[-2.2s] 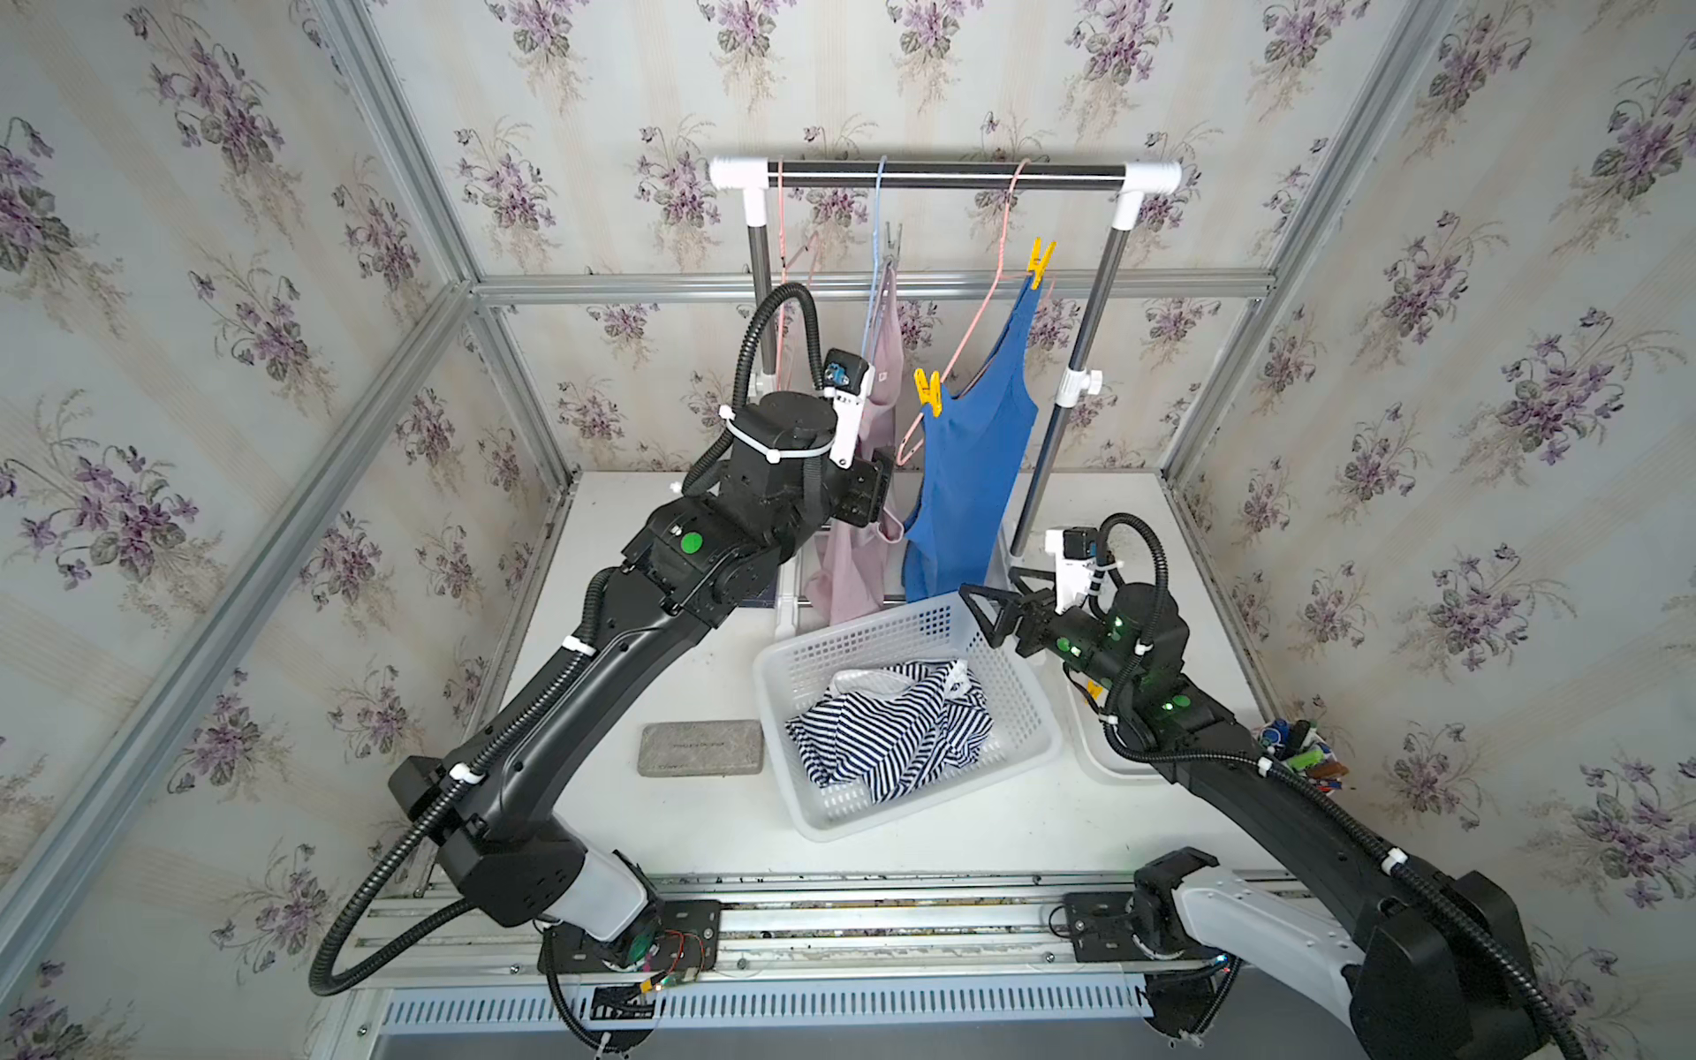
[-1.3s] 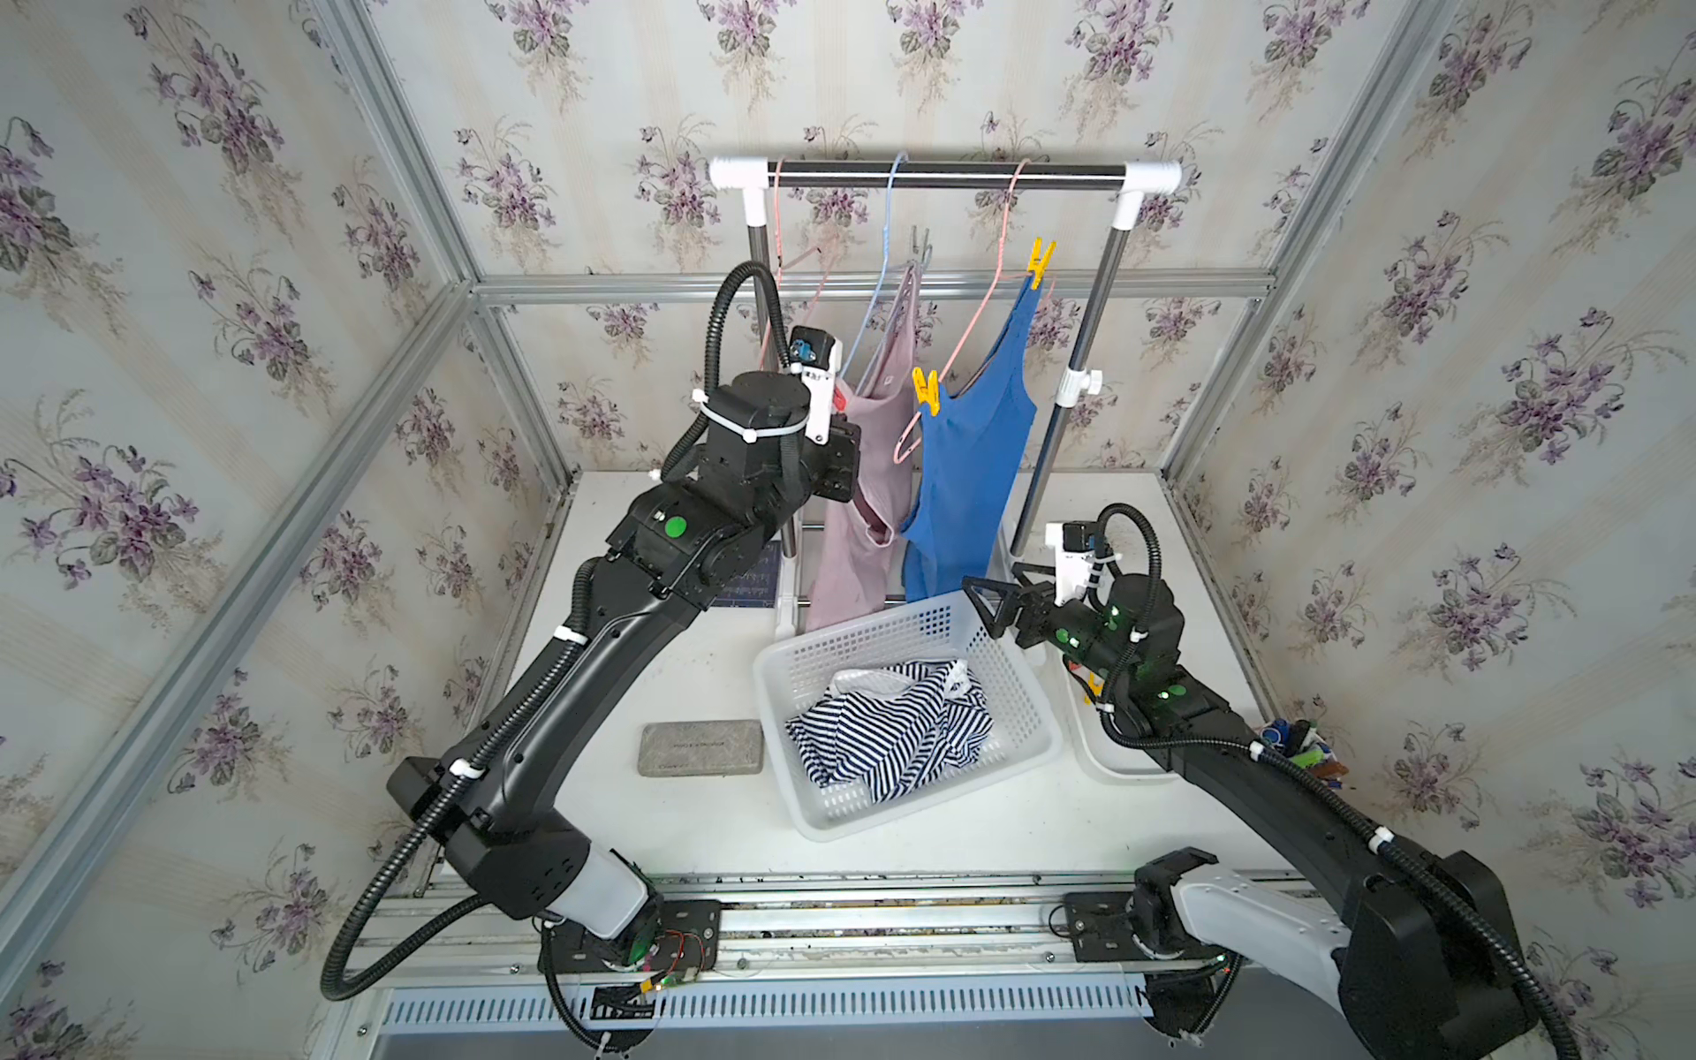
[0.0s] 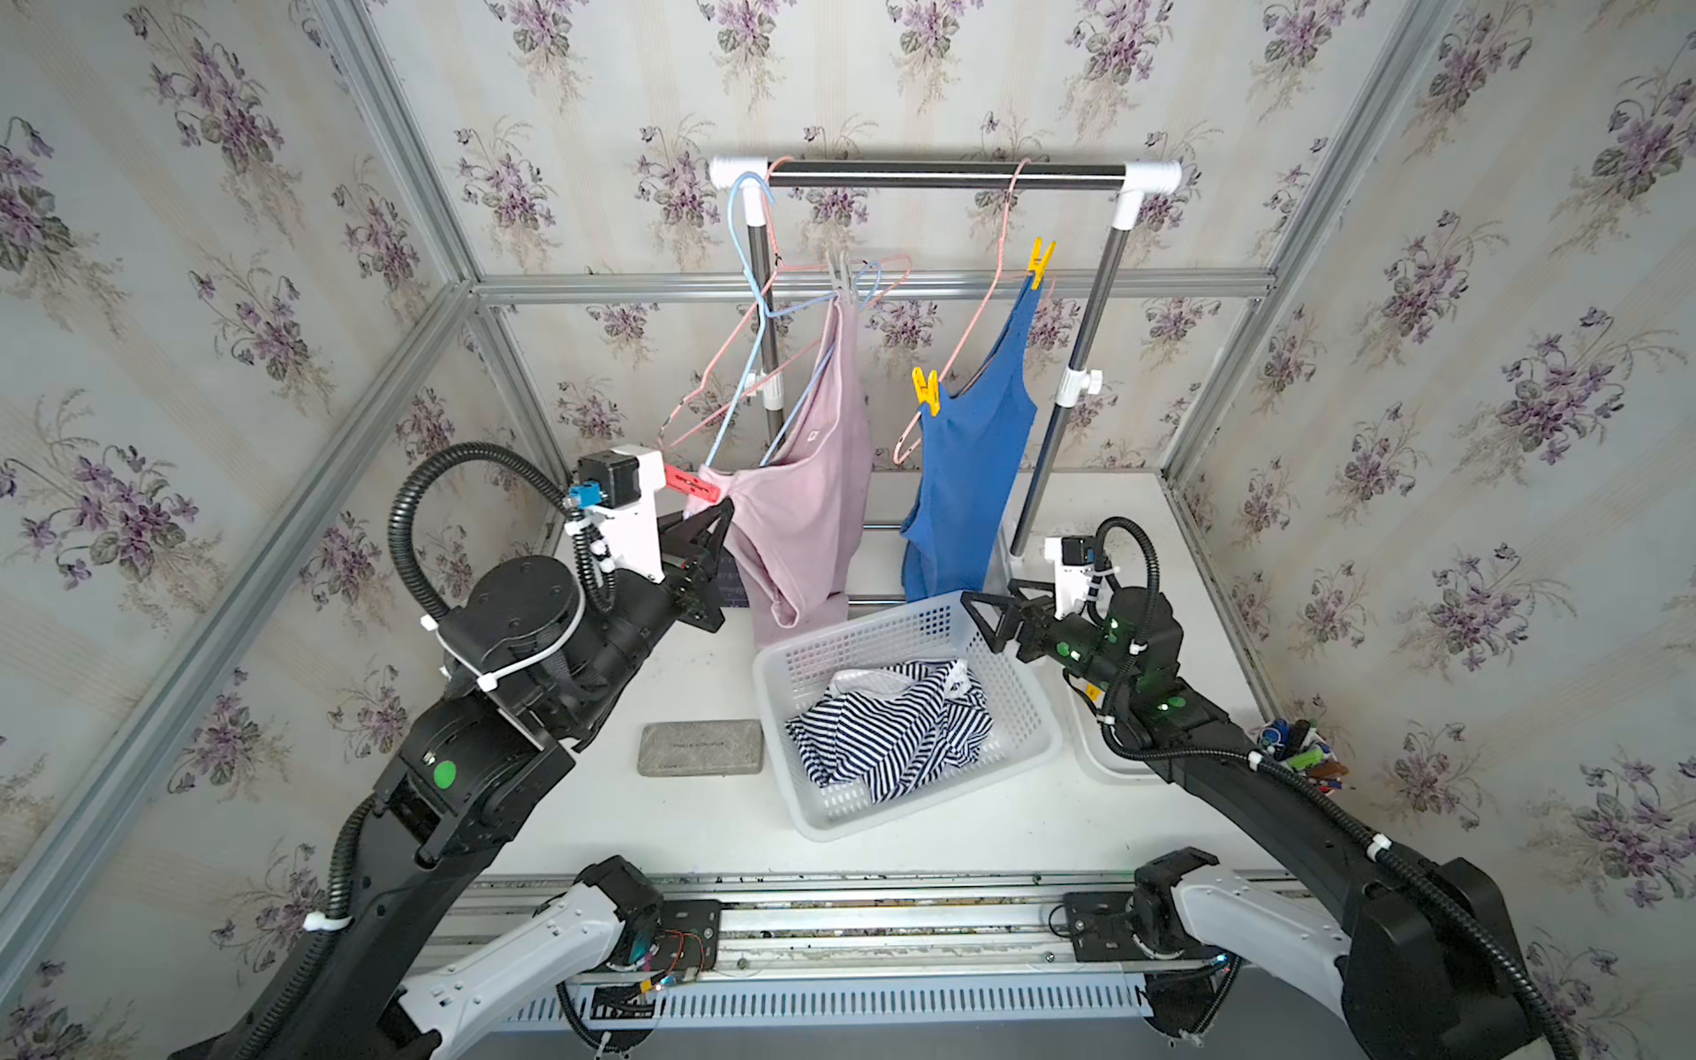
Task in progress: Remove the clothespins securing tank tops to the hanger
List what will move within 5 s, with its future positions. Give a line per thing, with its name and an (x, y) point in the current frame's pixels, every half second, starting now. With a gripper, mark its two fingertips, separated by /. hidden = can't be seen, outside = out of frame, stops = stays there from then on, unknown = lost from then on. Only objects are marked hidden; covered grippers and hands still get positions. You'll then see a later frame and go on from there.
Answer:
light blue hanger: (779, 342) (739, 356) (710, 370) (753, 326) (821, 329) (894, 413) (968, 498) (982, 508) (1005, 489) (1010, 490) (996, 507)
pink tank top: (803, 501) (755, 549) (718, 589) (753, 540) (804, 533) (851, 593) (898, 653) (903, 660) stops
grey clothespin: (843, 276) (824, 296) (815, 317) (876, 275) (947, 282) (1004, 379) (1061, 476) (1059, 490) (1094, 477) (1106, 483) (1090, 501)
red clothespin: (694, 485) (610, 486) (546, 487) (577, 440) (644, 430) (734, 486) (824, 542) (845, 542) (864, 515) (865, 512) (850, 530)
robot's left gripper: (727, 502)/(731, 503) (674, 498)/(678, 500) (614, 508)/(618, 510) (646, 464)/(650, 466) (682, 416)/(685, 419) (810, 494)/(813, 497) (858, 577)/(860, 580) (873, 578)/(875, 582) (891, 542)/(892, 546) (892, 548)/(894, 551) (876, 559)/(877, 562)
robot's right gripper: (966, 596)/(1008, 584) (964, 598)/(1006, 587) (965, 602)/(1007, 590) (968, 604)/(1008, 593) (968, 587)/(1010, 573) (1063, 556)/(1101, 562) (1114, 505)/(1146, 505) (1103, 491)/(1129, 470) (1098, 493)/(1116, 456) (1101, 503)/(1114, 459) (1091, 517)/(1096, 471)

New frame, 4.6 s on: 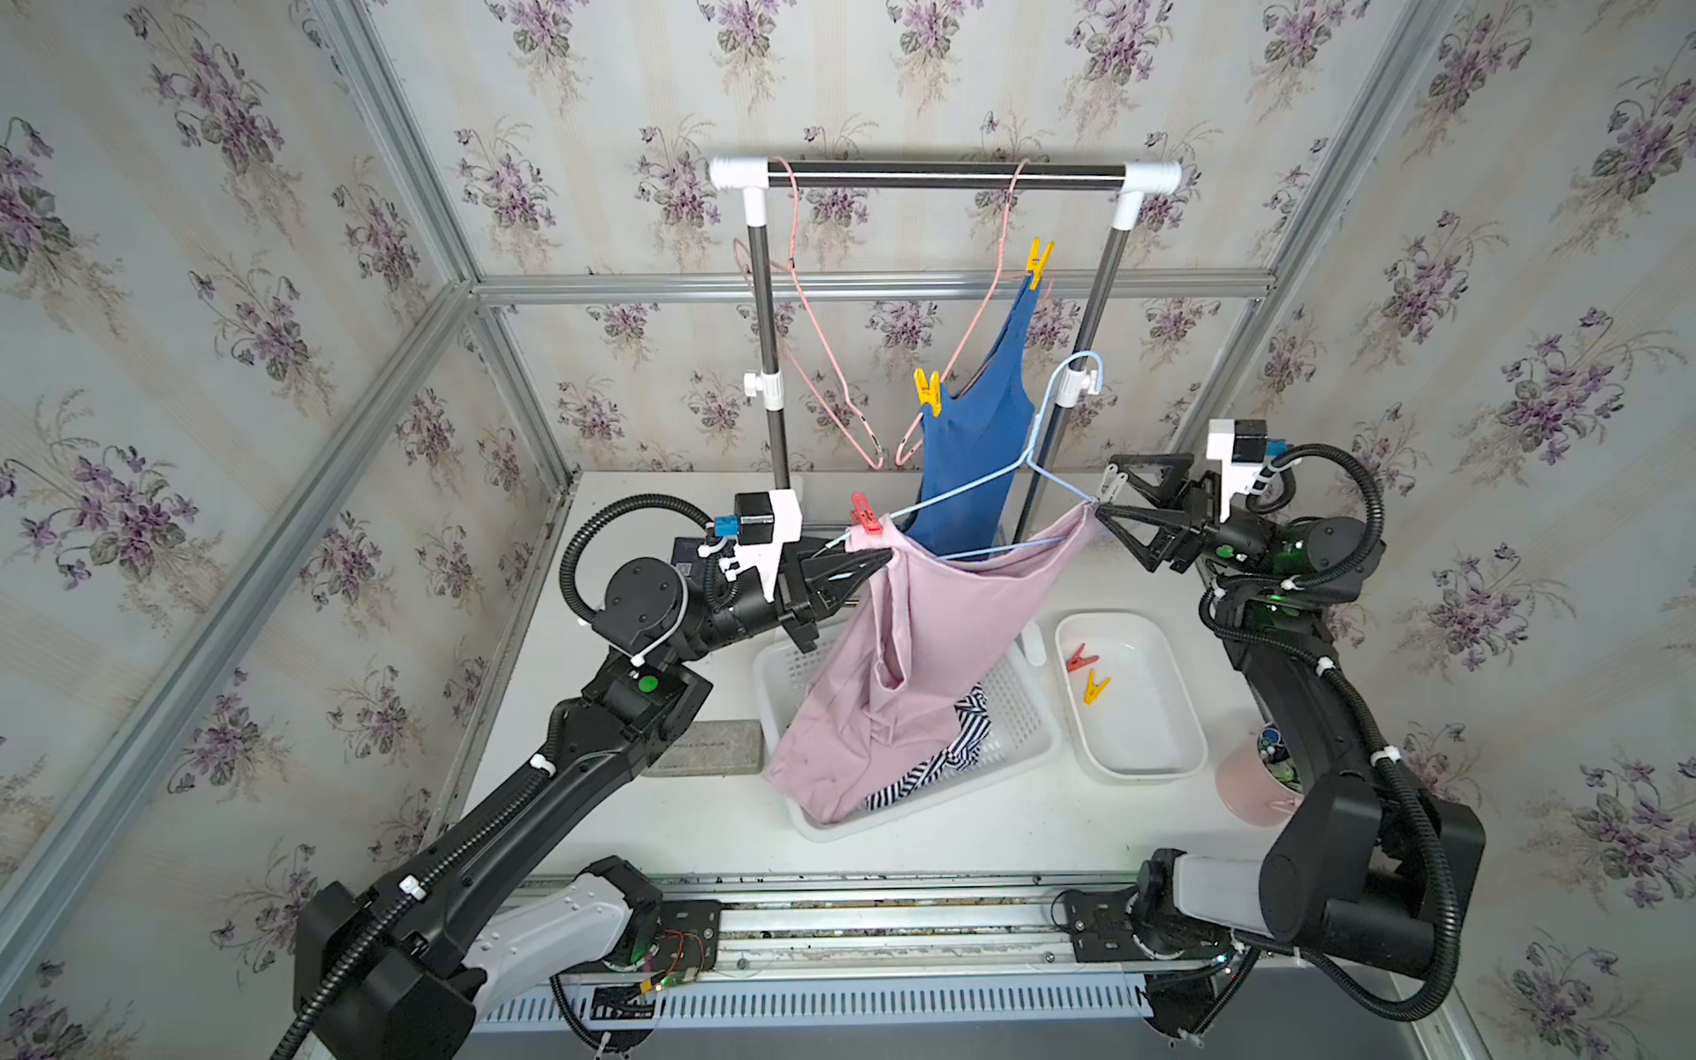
light blue hanger: (1010, 493) (991, 511) (978, 517) (979, 517) (980, 517) (979, 521) (964, 520) (938, 506) (930, 501) (932, 501) (948, 499)
grey clothespin: (1105, 488) (1084, 506) (1071, 509) (1072, 511) (1073, 513) (1078, 506) (1094, 495) (1126, 508) (1159, 543) (1148, 600) (1126, 635)
red clothespin: (864, 514) (845, 535) (832, 541) (835, 540) (838, 539) (839, 542) (828, 546) (811, 542) (808, 541) (806, 547) (833, 544)
robot's left gripper: (887, 548)/(888, 552) (868, 569)/(869, 572) (856, 574)/(857, 578) (858, 574)/(859, 577) (862, 571)/(863, 574) (863, 578)/(864, 581) (851, 582)/(853, 585) (835, 569)/(837, 572) (834, 566)/(837, 569) (833, 576)/(835, 579) (862, 574)/(864, 577)
robot's right gripper: (1101, 507)/(1112, 462) (1088, 512)/(1091, 467) (1074, 516)/(1072, 475) (1071, 509)/(1070, 483) (1068, 498)/(1068, 495) (1076, 475)/(1076, 472) (1096, 462)/(1097, 459) (1143, 471)/(1146, 469) (1178, 508)/(1182, 509) (1173, 568)/(1177, 569) (1139, 613)/(1143, 615)

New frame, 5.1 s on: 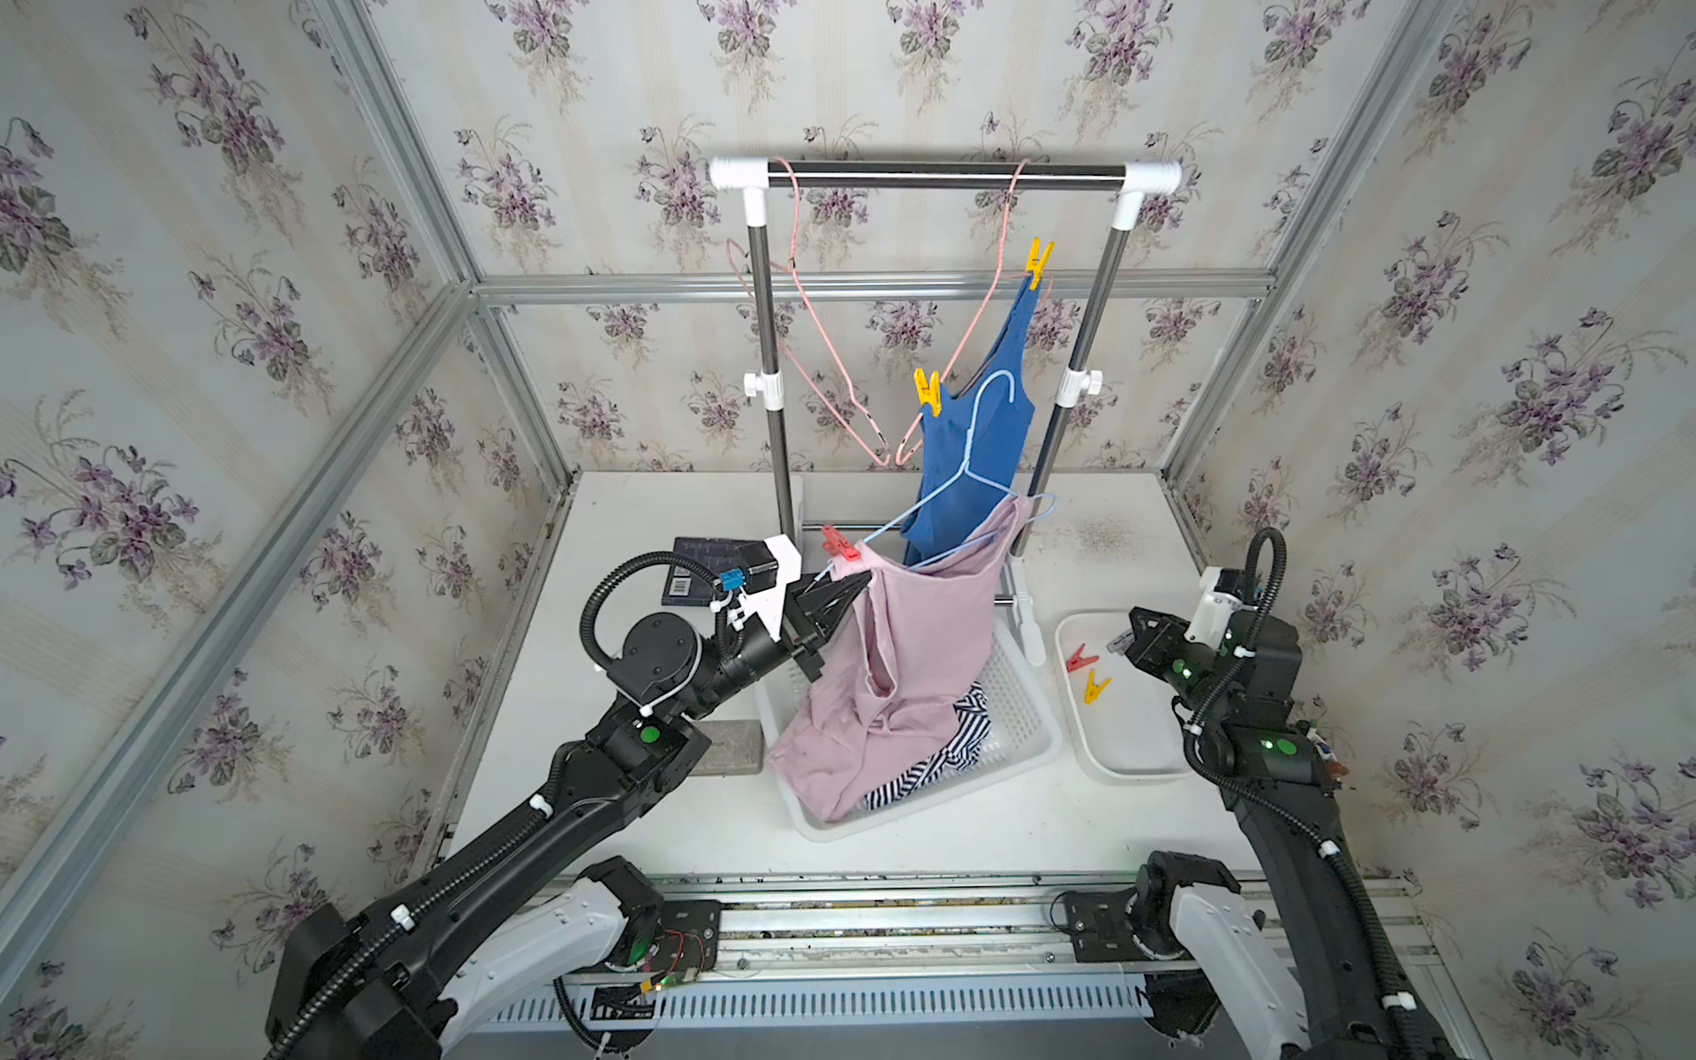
light blue hanger: (951, 498) (951, 498) (953, 498) (967, 510) (994, 533) (1005, 542) (1021, 551) (1030, 554) stops
pink tank top: (898, 660) (898, 660) (898, 660) (902, 665) (904, 678) (907, 686) stops
grey clothespin: (1121, 641) (1113, 653) (1106, 665) (1115, 689) stops
red clothespin: (840, 543) (840, 542) (842, 541) (861, 550) (893, 575) (918, 596) (939, 612) (947, 615) (949, 611) stops
robot's left gripper: (866, 571)/(868, 574) (870, 565)/(872, 568) (868, 567)/(870, 570) (886, 579)/(888, 582) (919, 601)/(921, 604) (932, 617)/(935, 620) (962, 635)/(965, 639) (972, 637)/(975, 640) (927, 605)/(988, 693) (881, 576)/(931, 662) (906, 581)/(954, 641)
robot's right gripper: (1136, 613)/(1140, 614) (1127, 618)/(1130, 620) (1116, 638)/(1119, 640) (1114, 663)/(1124, 669) (1118, 613)/(1155, 635) (1096, 522)/(1123, 517) (1043, 519)/(1062, 499) (1055, 501)/(1057, 500) (1058, 505)/(1060, 503) stops

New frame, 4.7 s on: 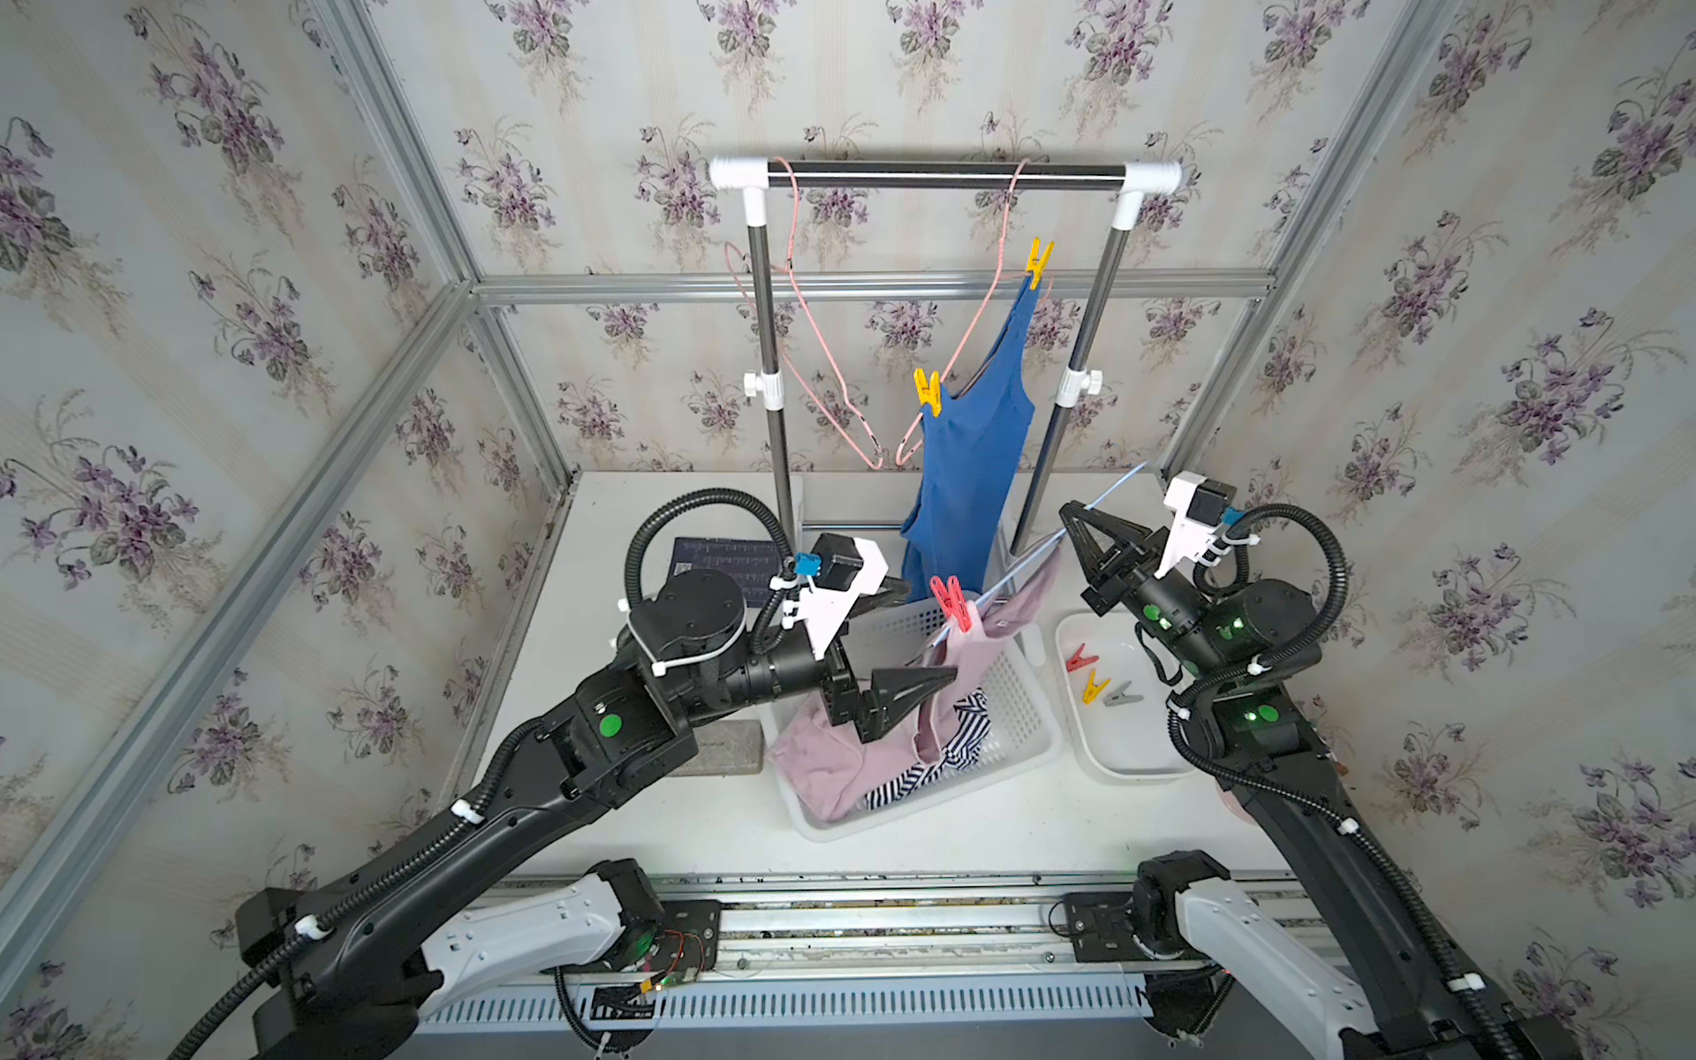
light blue hanger: (1039, 554) (1036, 552) (1033, 551) (1030, 552) (1014, 563) (955, 600) (897, 652) (903, 665) (908, 671) (912, 665) (917, 660)
pink tank top: (909, 697) (907, 697) (906, 697) (905, 699) (899, 709) stops
red clothespin: (951, 604) (947, 592) (944, 584) (951, 590) (961, 605) (911, 588) (857, 591) (861, 606) (878, 615) (913, 615) (949, 615)
robot's left gripper: (910, 589)/(952, 670) (908, 570)/(957, 613) (924, 573)/(967, 589) (950, 579)/(968, 585) (959, 579)/(963, 581) (895, 558)/(900, 560) (844, 569)/(849, 571) (856, 582)/(861, 584) (843, 596)/(847, 598) (897, 587)/(900, 590) (945, 588)/(946, 591)
robot's right gripper: (1067, 507)/(1069, 506) (1066, 506)/(1068, 505) (1065, 503)/(1067, 502) (1062, 503)/(1065, 502) (1059, 504)/(1062, 504) (981, 533)/(984, 532) (928, 561)/(931, 560) (900, 592)/(903, 591) (921, 618)/(955, 602) (966, 629)/(971, 599) (970, 631)/(968, 596)

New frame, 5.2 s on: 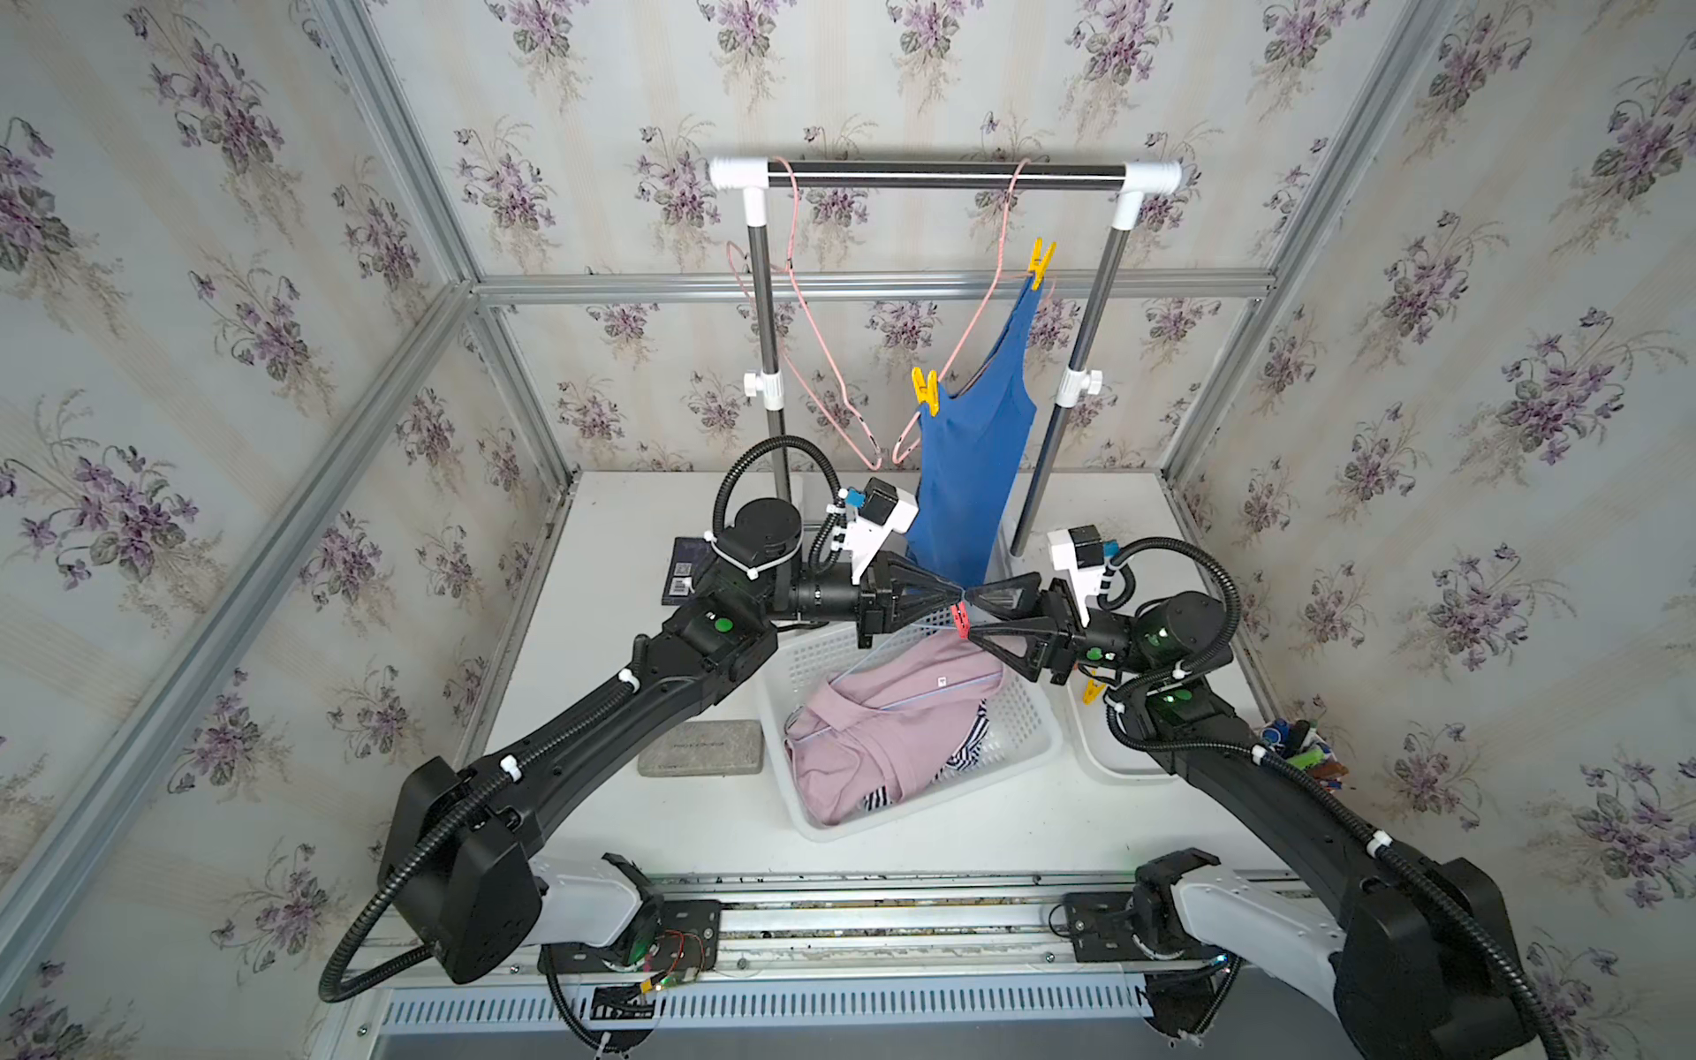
red clothespin: (959, 617) (972, 607) (970, 594) (1044, 597) (1092, 629) (1105, 660) stops
robot's left gripper: (958, 594)/(959, 597) (972, 591)/(974, 599) (966, 579)/(978, 627) (880, 584)/(925, 631) (826, 604)/(886, 634) (823, 626)/(882, 651) (844, 643)/(886, 663) (855, 651)/(886, 668) (861, 657)/(874, 665) (866, 649)/(875, 655) (864, 656)/(882, 667)
robot's right gripper: (971, 629)/(967, 594) (969, 620)/(966, 602) (972, 613)/(971, 607) (1030, 595)/(1034, 595) (1093, 653)/(1098, 657) (1103, 673)/(1108, 677) (1096, 675)/(1109, 685) (1094, 659)/(1117, 677) (1095, 647)/(1117, 663) stops

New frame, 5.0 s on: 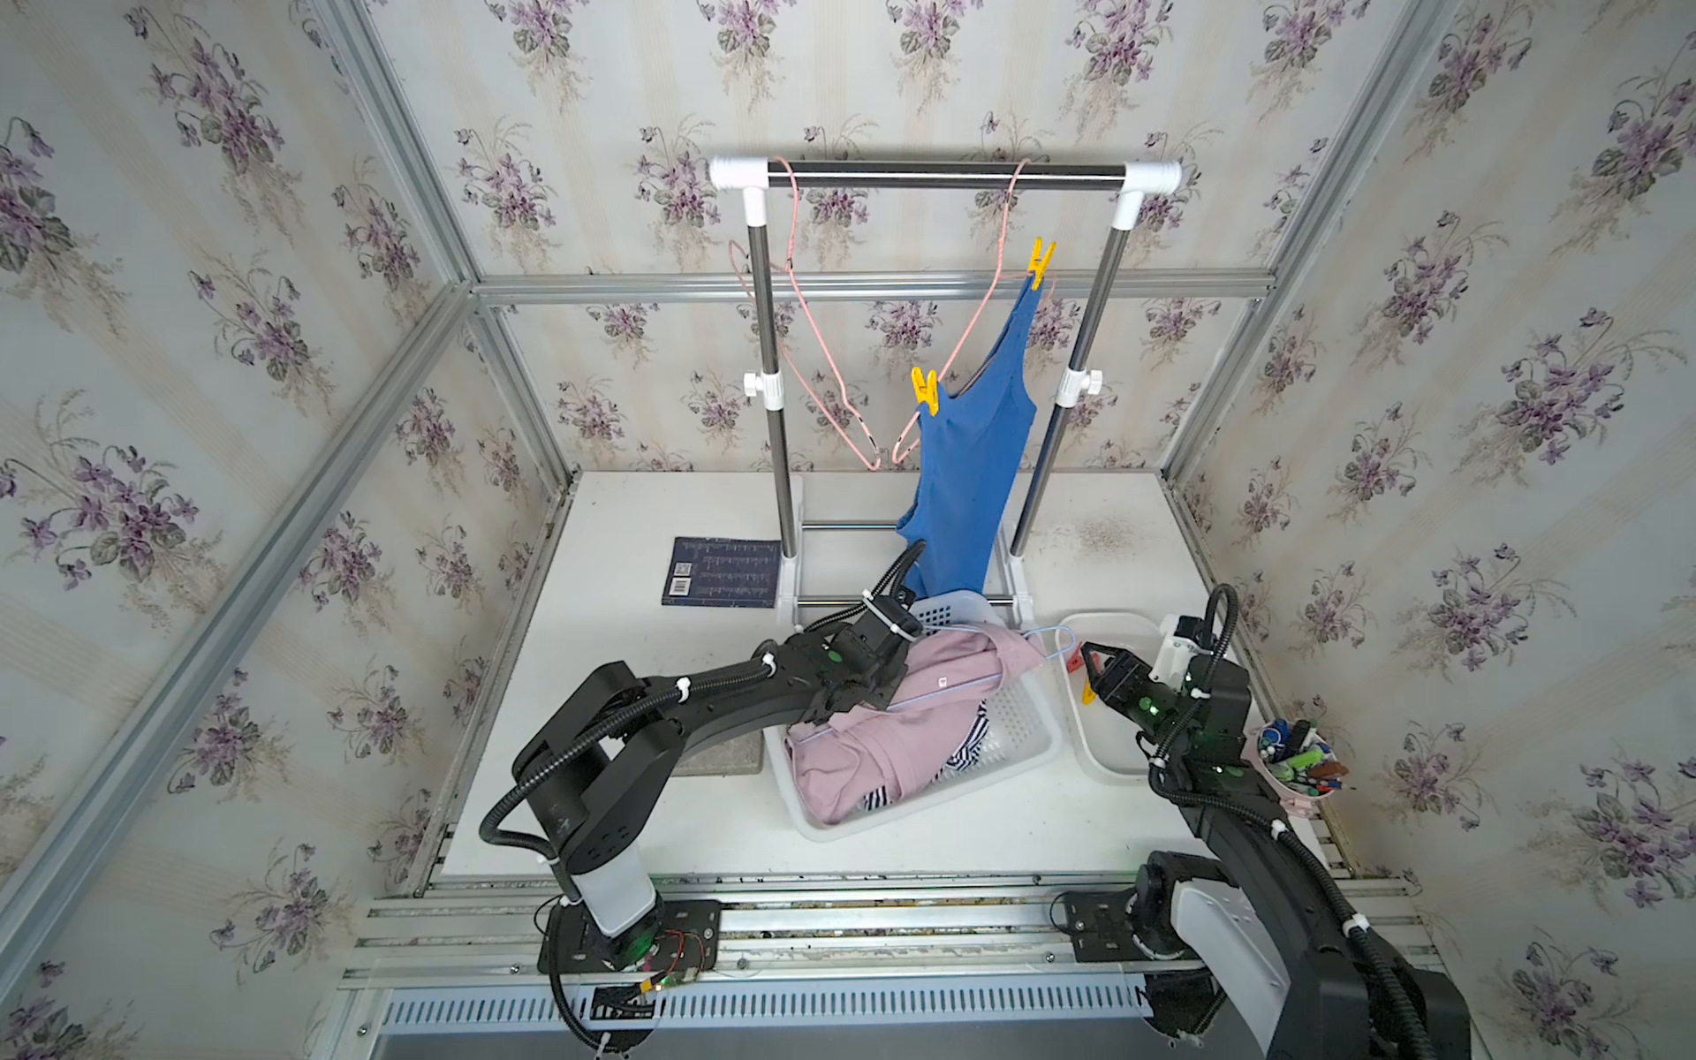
light blue hanger: (917, 657) (925, 620) (954, 604) (971, 591) (988, 578) (991, 584) (994, 591) (974, 596) (962, 603) (962, 582) (962, 559)
pink tank top: (893, 718) (901, 708) (912, 708) (924, 701) stops
robot's left gripper: (864, 656)/(882, 667) (869, 650)/(872, 651) (885, 631)/(887, 633) (894, 609)/(896, 611) (911, 600)/(914, 603) (920, 609)/(922, 612) (906, 608)/(908, 610) (873, 604)/(875, 607) (878, 618)/(879, 620) (860, 608)/(861, 611) (864, 586)/(866, 589)
robot's right gripper: (1087, 647)/(1107, 661) (1084, 638)/(1104, 651) (1058, 616)/(1090, 621) (1056, 609)/(1093, 600) (1047, 610)/(1082, 587) (1040, 590)/(1063, 578) (1039, 582)/(1044, 580) (1050, 581)/(1052, 581) (1081, 589)/(1082, 589) (1101, 591)/(1103, 592) (1102, 592)/(1103, 592)

